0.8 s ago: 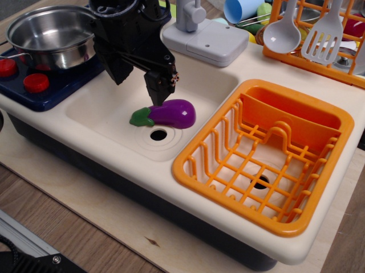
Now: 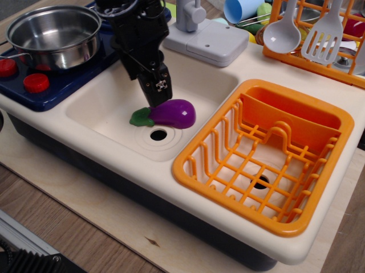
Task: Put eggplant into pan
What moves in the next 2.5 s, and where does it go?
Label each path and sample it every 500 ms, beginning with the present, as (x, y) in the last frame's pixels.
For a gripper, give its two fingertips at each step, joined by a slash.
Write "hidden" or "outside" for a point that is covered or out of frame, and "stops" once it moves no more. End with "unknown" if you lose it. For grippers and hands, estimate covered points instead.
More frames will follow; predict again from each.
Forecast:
purple toy eggplant: (167, 114) (164, 114) (162, 113) (160, 109) (157, 91) (138, 59)
black robot gripper: (158, 106)/(139, 83) (168, 114)/(149, 90) (177, 122)/(159, 98) (180, 123)/(165, 99) (179, 106)/(161, 84) (160, 78)/(143, 55)

